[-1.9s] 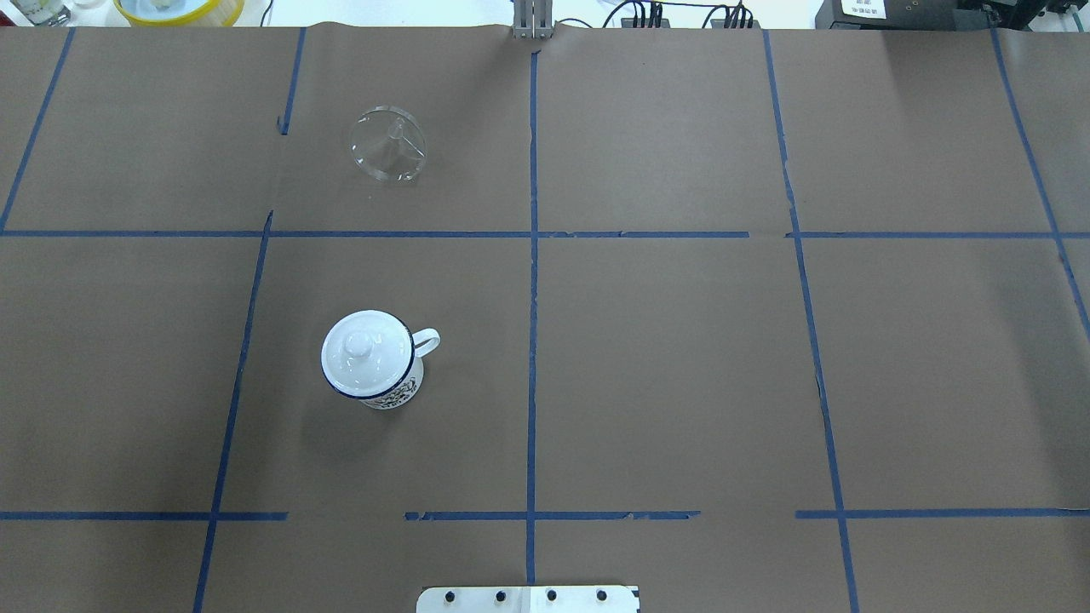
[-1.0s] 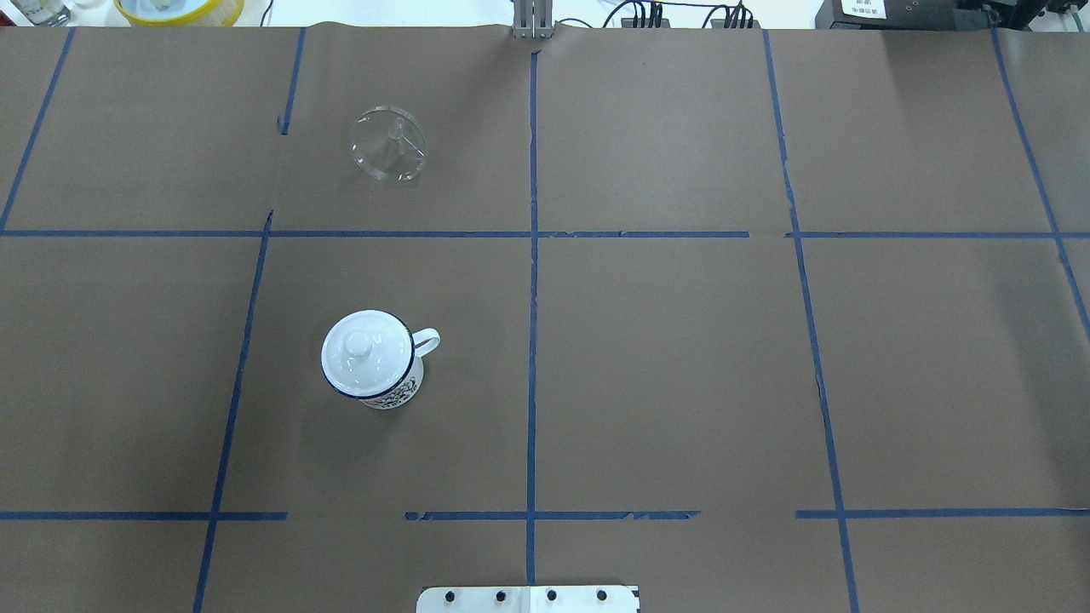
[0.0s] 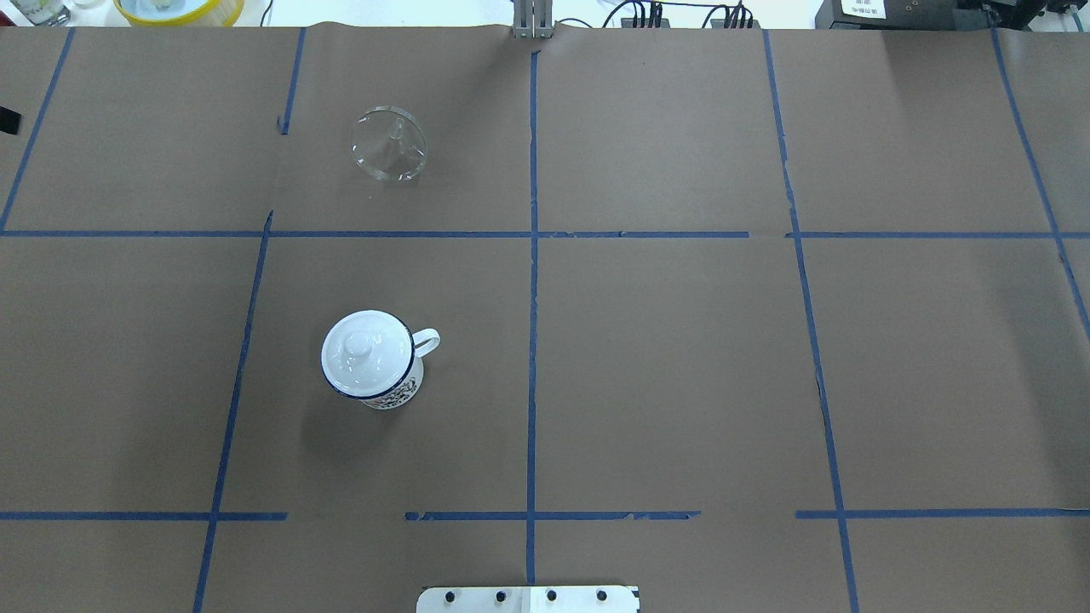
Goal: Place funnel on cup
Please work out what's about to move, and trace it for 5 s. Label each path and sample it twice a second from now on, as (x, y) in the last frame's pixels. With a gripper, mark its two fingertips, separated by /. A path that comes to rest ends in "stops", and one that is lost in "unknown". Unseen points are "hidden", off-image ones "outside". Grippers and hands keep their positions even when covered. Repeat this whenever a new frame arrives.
white round lid: (366, 352) (366, 352) (366, 352) (366, 352) (366, 352) (365, 352) (333, 347) (263, 337) (221, 336) (255, 362) (263, 382)
robot's left gripper: outside/(20, 129) (195, 217)/(264, 210) (306, 283)/(379, 271) (324, 325)/(397, 314) (332, 338)/(398, 329) (337, 340)/(384, 334) (342, 328)/(369, 325) (237, 289)/(269, 290) (198, 313)/(227, 315) (236, 352)/(260, 353) (245, 372)/(269, 373)

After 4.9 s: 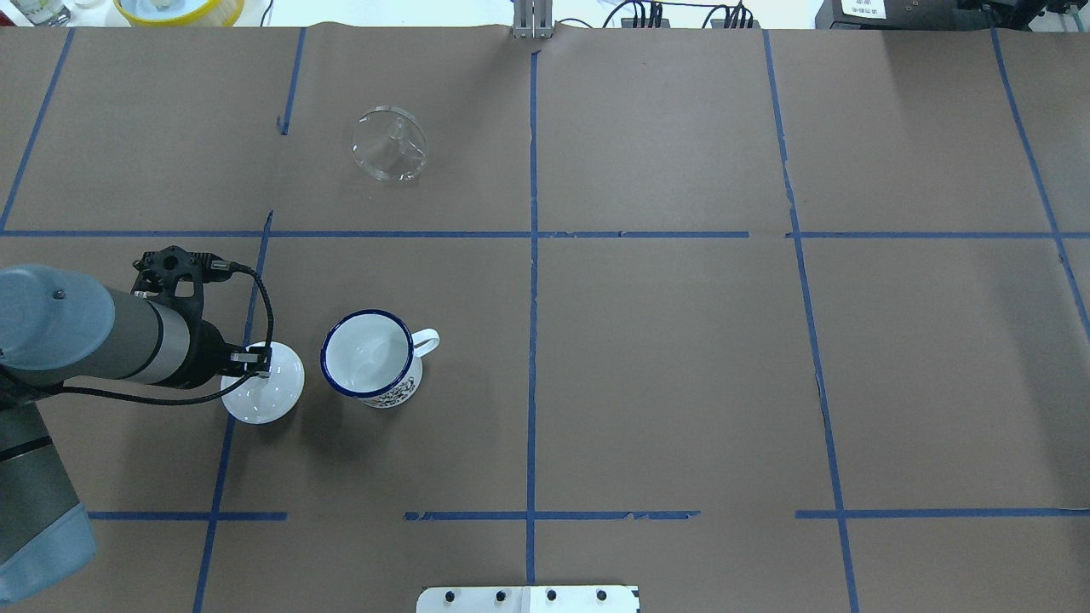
robot's left gripper: (243, 370)/(268, 370) (246, 374)/(270, 375) (247, 376)/(271, 377) (244, 374)/(273, 375) (221, 359)/(287, 360) (236, 270)/(300, 243) (347, 191)/(382, 132) (393, 152)/(407, 91) (391, 149)/(399, 92) (391, 142)/(396, 100) (395, 126)/(396, 110)

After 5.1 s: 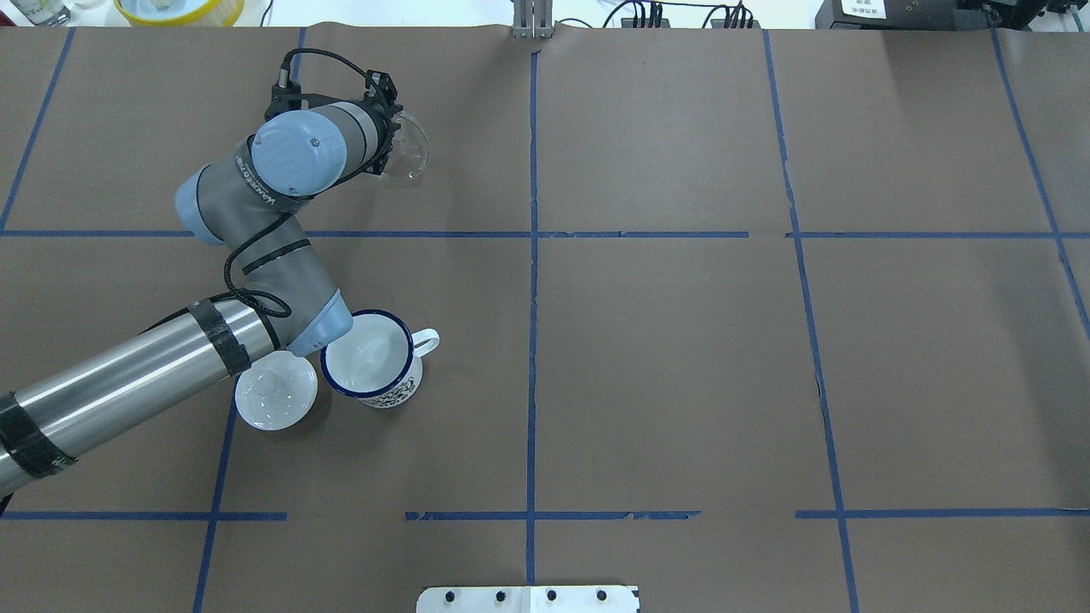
clear glass funnel: (392, 146) (409, 116) (416, 100) (367, 181) (318, 292) (324, 312) (351, 336) (367, 352) stops
robot's left gripper: (395, 125)/(396, 110) (409, 80)/(409, 78) (416, 62)/(416, 59) (388, 137)/(390, 134) (360, 262)/(363, 261) (379, 295)/(383, 294) (398, 308)/(401, 308) (405, 335)/(408, 334) (401, 348)/(407, 347) (385, 347)/(426, 341) (288, 282)/(363, 284)

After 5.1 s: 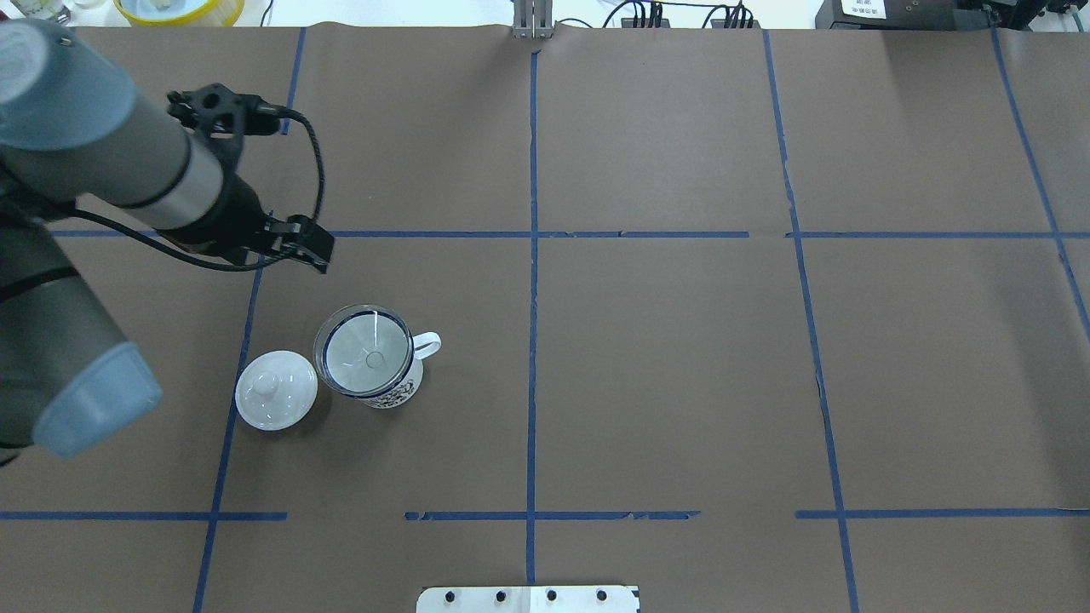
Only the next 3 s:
robot's left gripper: (247, 259)/(321, 266) (26, 200)/(91, 225) outside outside outside stops

